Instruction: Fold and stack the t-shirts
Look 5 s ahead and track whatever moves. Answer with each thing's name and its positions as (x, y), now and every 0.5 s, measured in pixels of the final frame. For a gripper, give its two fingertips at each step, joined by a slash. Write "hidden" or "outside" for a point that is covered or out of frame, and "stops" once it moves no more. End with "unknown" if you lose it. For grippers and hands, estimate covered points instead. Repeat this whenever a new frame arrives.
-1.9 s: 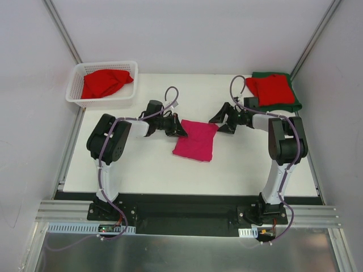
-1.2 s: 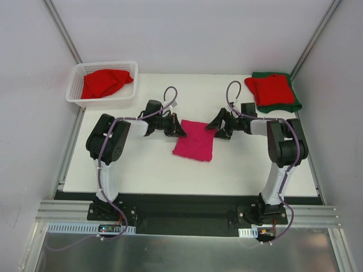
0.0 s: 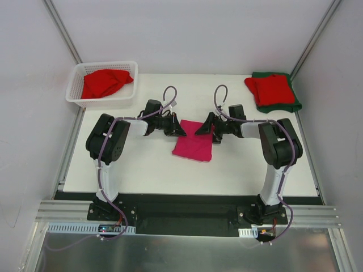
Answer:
folded pink t-shirt: (195, 141) (191, 142) (187, 144) (186, 141) (190, 131) (201, 115) (223, 90) (257, 70) (274, 70) (276, 76) (273, 83)
robot's left gripper: (187, 134)/(187, 134) (187, 134)/(187, 134) (186, 134)/(186, 134) (176, 110)/(186, 111) (168, 122)/(179, 122) (166, 124)/(177, 125) (166, 125)/(177, 126) (165, 127)/(176, 128) stops
robot's right gripper: (195, 134)/(202, 141) (184, 142)/(191, 149) (187, 150)/(188, 150) (186, 150)/(187, 151) (190, 137)/(191, 138) (202, 123)/(203, 124) (220, 97)/(222, 98) (258, 70)/(259, 71) (275, 77)/(276, 79) (273, 81)/(274, 82) (270, 89)/(270, 90)

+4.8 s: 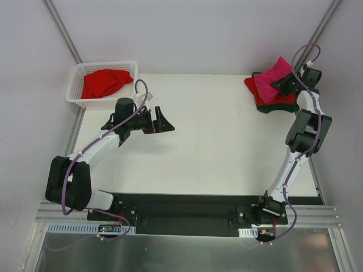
folded pink t-shirt: (274, 80) (272, 90) (273, 89) (273, 91) (273, 91) (273, 91) (273, 91) (274, 93) stops
robot's right gripper: (271, 85)/(272, 86) (265, 92)/(270, 100) (269, 85)/(276, 95) (272, 87)/(279, 95) (275, 88)/(275, 88) (276, 86)/(276, 86) (274, 90)/(274, 90) (270, 99)/(270, 99) (270, 89)/(270, 89) (272, 79)/(272, 79) (278, 85)/(278, 85)

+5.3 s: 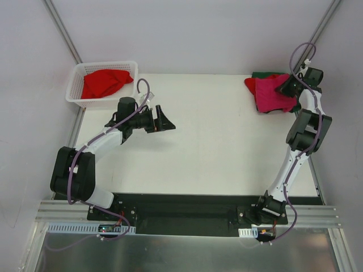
robot's left gripper: (166, 128)/(175, 126) (166, 129)/(175, 127) (166, 129)/(175, 127) (166, 129)/(176, 127) (167, 129)/(176, 126) (166, 128)/(176, 126) (166, 129)/(176, 126) (163, 121)/(174, 120) (153, 123)/(167, 121) (143, 128)/(160, 125) (136, 133)/(154, 132)
robot's right gripper: (276, 89)/(276, 89) (279, 89)/(279, 89) (279, 86)/(279, 86) (287, 76)/(287, 76) (287, 75)/(287, 75) (286, 82)/(286, 82) (285, 83)/(285, 83) (293, 66)/(293, 66) (274, 69)/(291, 78) (238, 113)/(255, 118) (227, 133)/(245, 135)

